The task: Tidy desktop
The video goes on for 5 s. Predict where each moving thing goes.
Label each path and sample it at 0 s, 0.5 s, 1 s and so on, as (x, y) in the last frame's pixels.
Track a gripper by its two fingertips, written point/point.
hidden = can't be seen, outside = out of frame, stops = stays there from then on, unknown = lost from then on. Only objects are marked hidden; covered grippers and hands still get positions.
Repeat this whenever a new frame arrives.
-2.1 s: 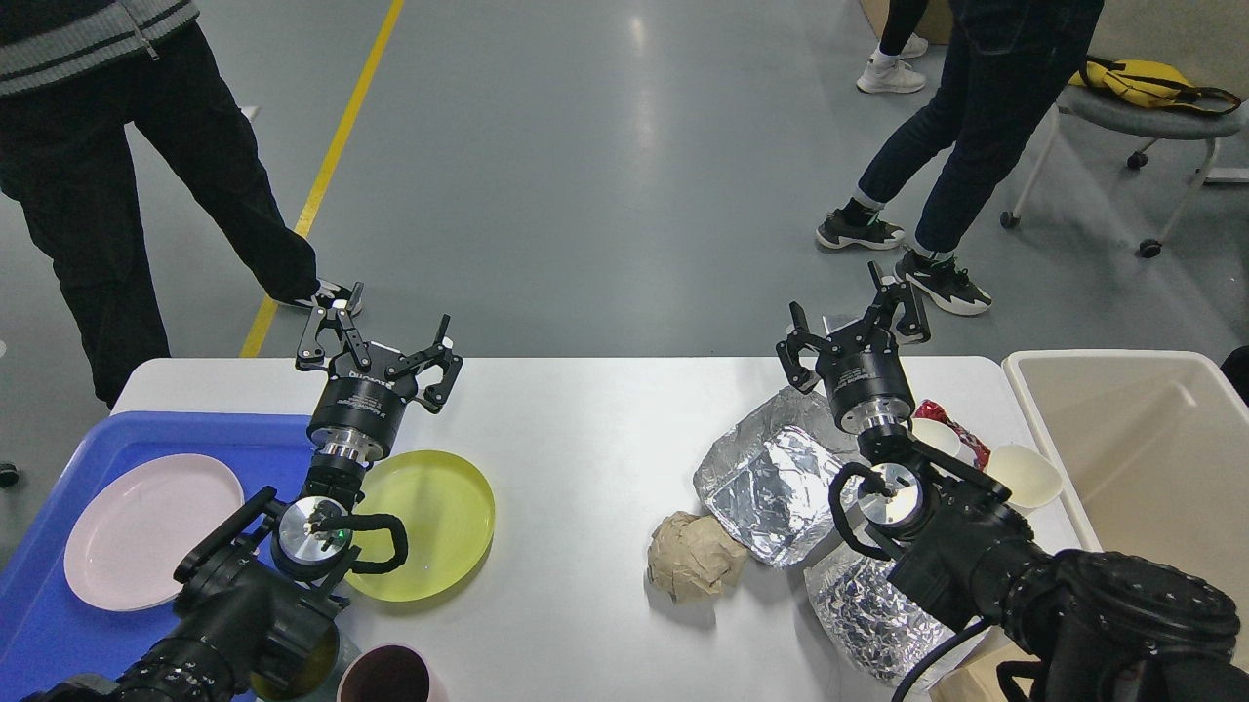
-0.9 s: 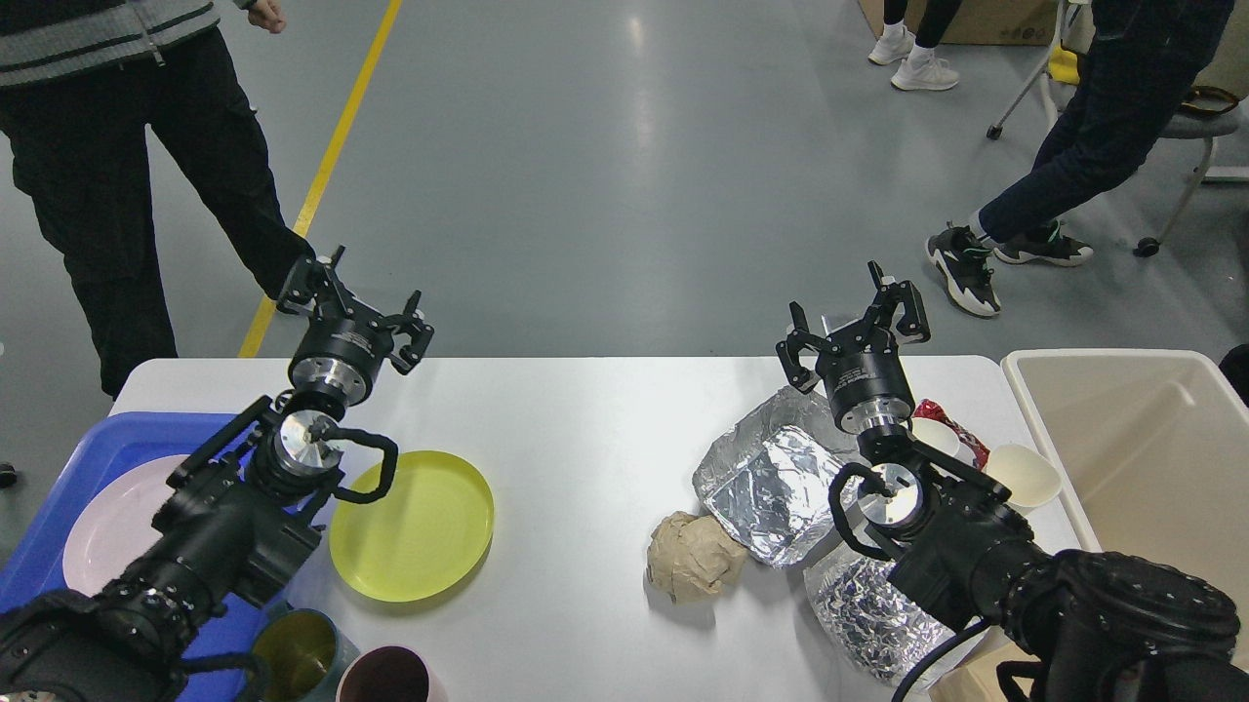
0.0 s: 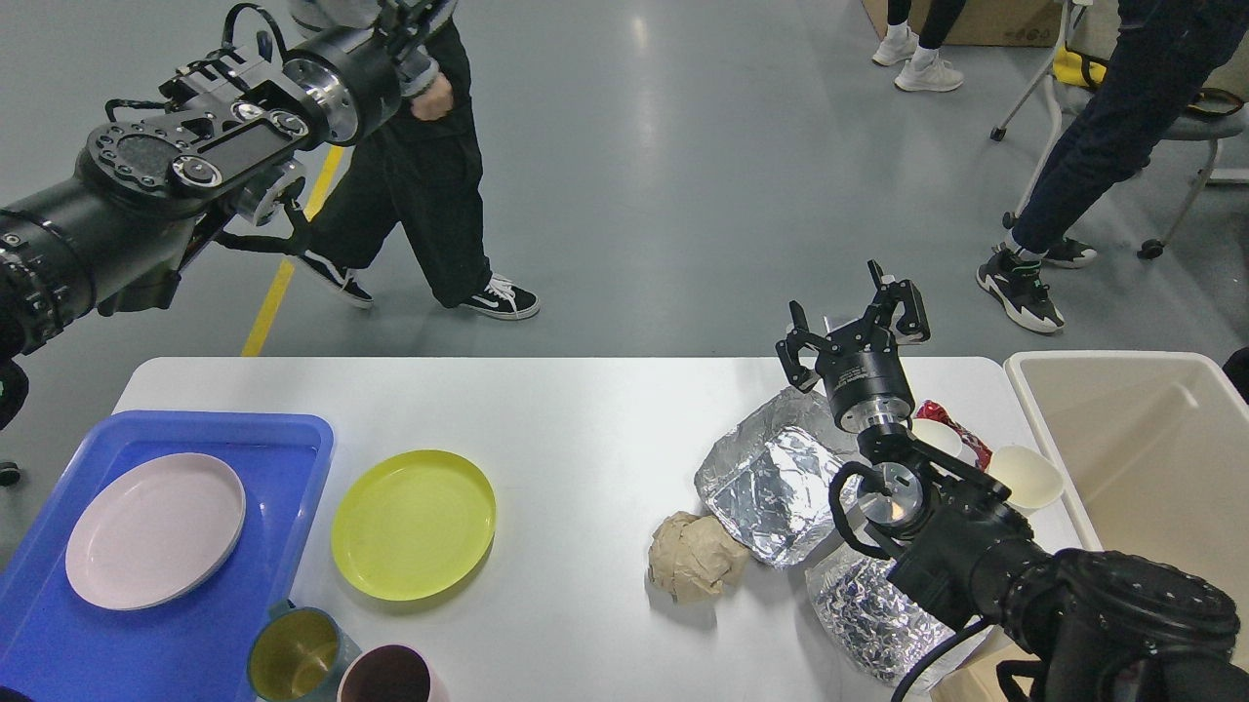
robot's left gripper: outside/(407, 53) (492, 212)/(421, 233) (493, 346)/(412, 347) (473, 366)/(390, 363) (475, 401)/(394, 398) (482, 437)/(402, 433) (494, 439)/(414, 435) (494, 444)/(414, 440) (494, 441)/(414, 437) (495, 440)/(415, 435) (490, 540)/(405, 537)

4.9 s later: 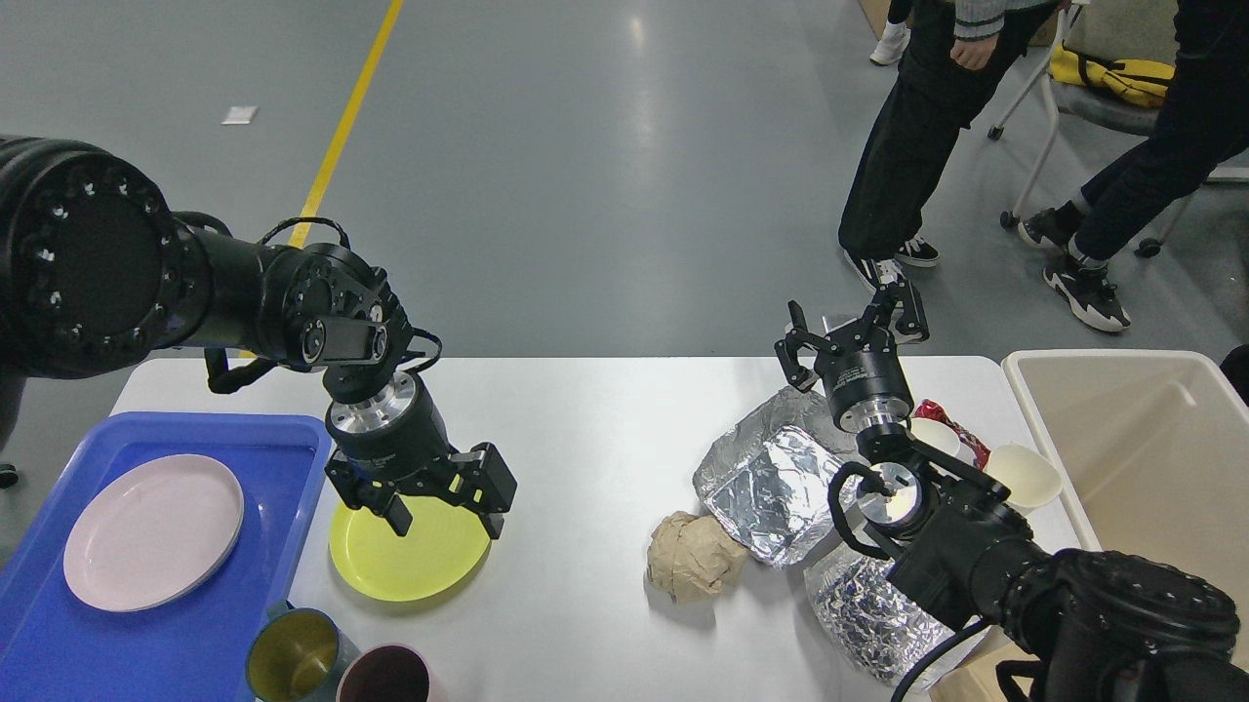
teal mug: (301, 655) (301, 655) (301, 655) (301, 655) (301, 655) (301, 655) (296, 657) (289, 657) (272, 636) (244, 577) (96, 553)
robot's left gripper: (493, 521)/(410, 517) (386, 642)/(296, 617) (276, 682)/(184, 650) (271, 668)/(177, 650) (299, 680)/(209, 667) (290, 671)/(208, 660) (269, 681)/(225, 675) (253, 680)/(251, 680) (238, 657)/(238, 657) (197, 579)/(196, 579) (20, 549)/(19, 550)

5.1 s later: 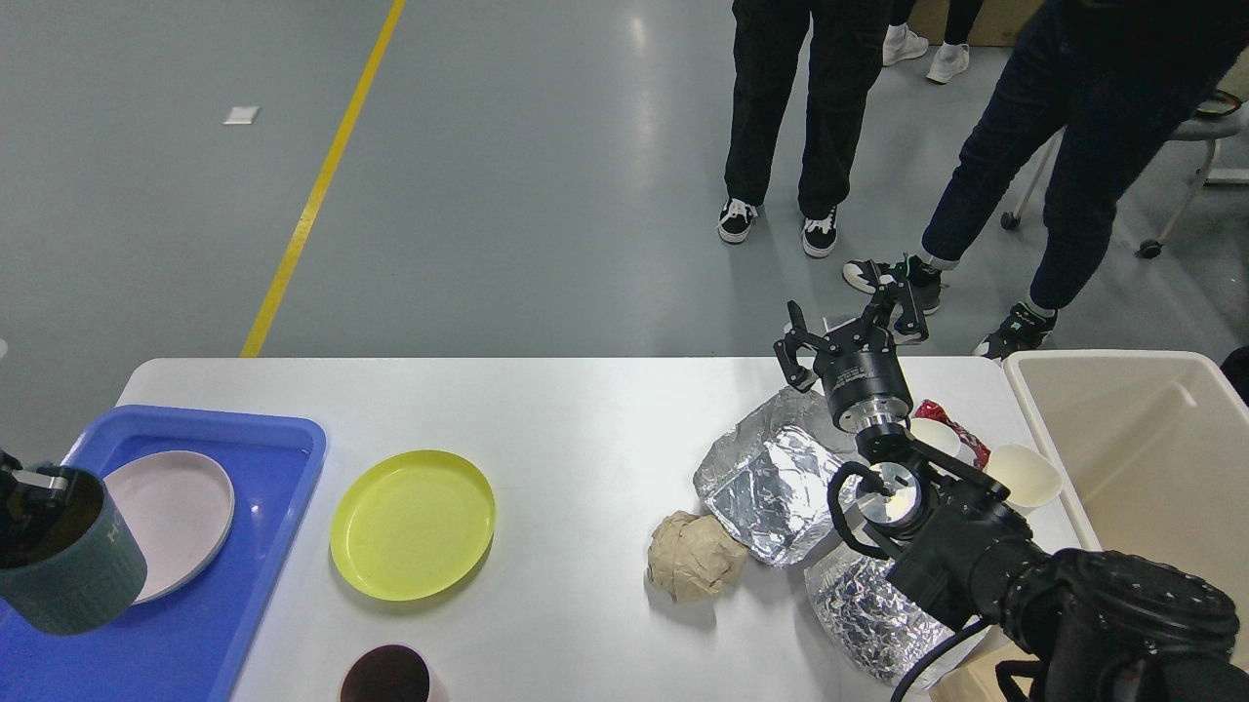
teal mug: (70, 550) (31, 659) (7, 672) stops
robot's left gripper: (10, 559)/(9, 559) outside outside outside outside outside outside (186, 423)/(76, 450) (336, 456)/(242, 454) (323, 687)/(234, 675) (341, 695)/(252, 684)

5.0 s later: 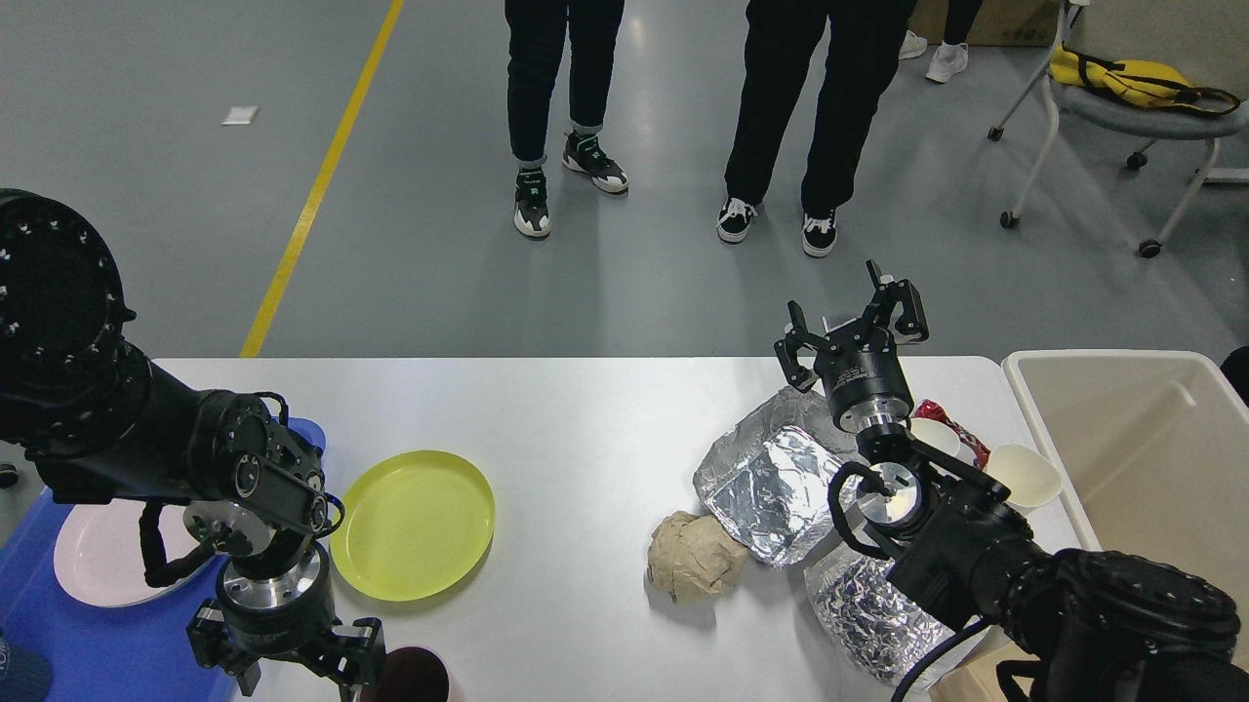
pink mug: (408, 684) (408, 686) (408, 689) (411, 689) (417, 681) (413, 681) (389, 685) (323, 578) (205, 607) (114, 637) (90, 662)
robot's left gripper: (342, 695)/(252, 684) (368, 682)/(279, 673) (399, 694)/(313, 687) outside outside outside outside (281, 565)/(281, 565) (173, 498)/(173, 498) (65, 662)/(64, 662) (46, 679)/(30, 682)

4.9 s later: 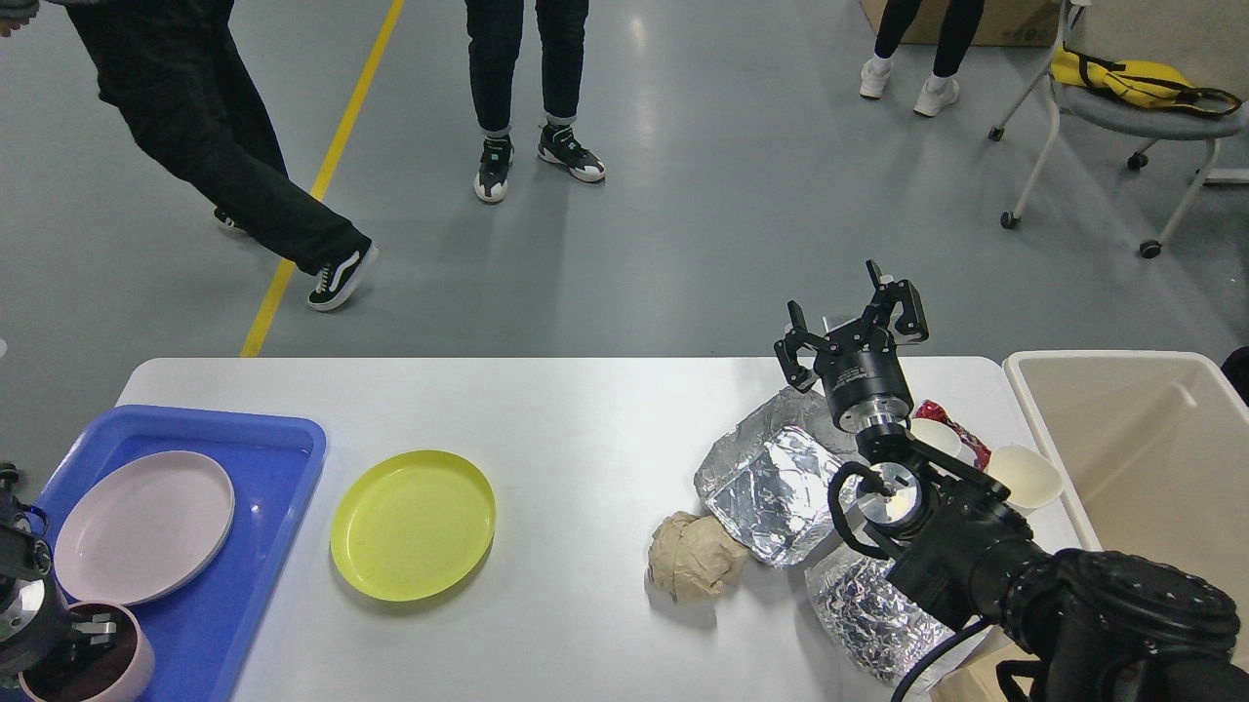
pink mug: (90, 659) (90, 688) (84, 687) stops
robot's left gripper: (45, 682)/(33, 685) (74, 668)/outside (88, 655)/outside (115, 507)/outside (235, 496)/(126, 515) (331, 582)/(243, 613) (366, 558)/(289, 595) (366, 563)/(303, 596) (357, 574)/(317, 596) (348, 591)/(331, 600) (343, 595)/(336, 599)

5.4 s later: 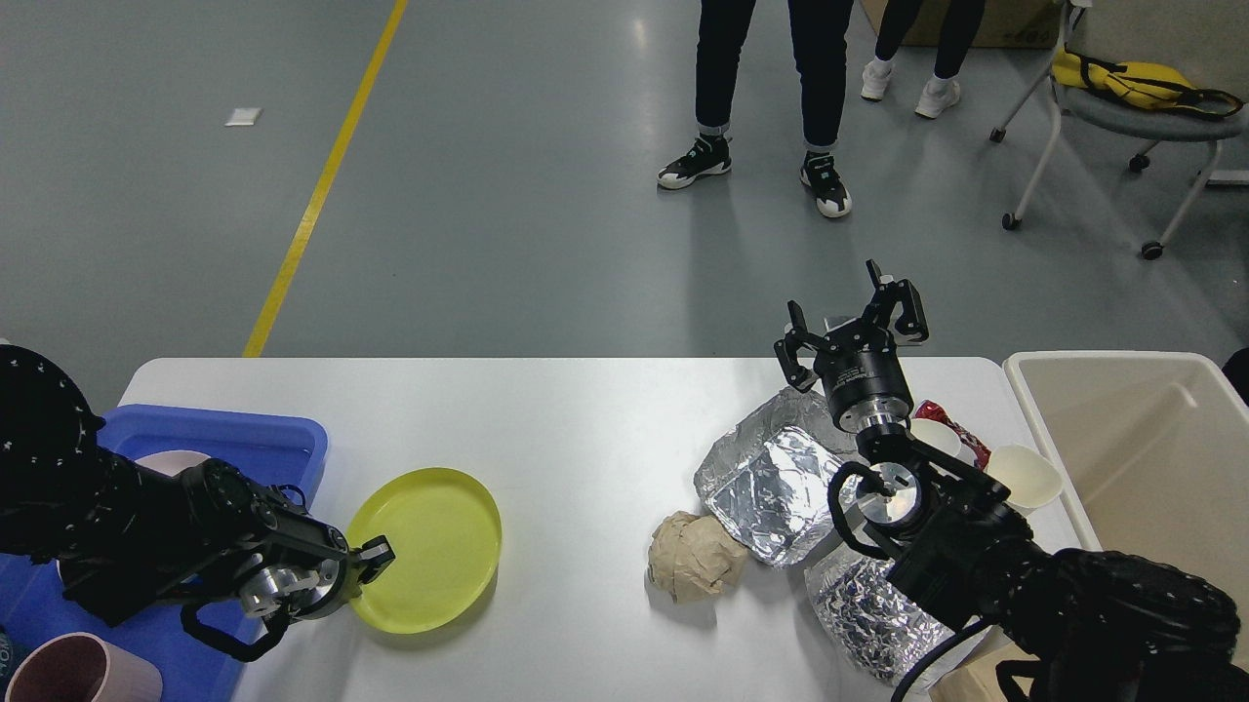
yellow plate: (422, 550) (430, 544) (404, 474) (337, 349) (219, 379) (109, 421) (81, 434) (86, 449) (98, 481) (118, 512) (131, 528)
robot's left gripper: (341, 594)/(341, 594) (341, 590)/(341, 590) (324, 518)/(324, 518) (212, 348)/(212, 348) (99, 380)/(99, 380) outside outside outside outside outside (30, 522)/outside

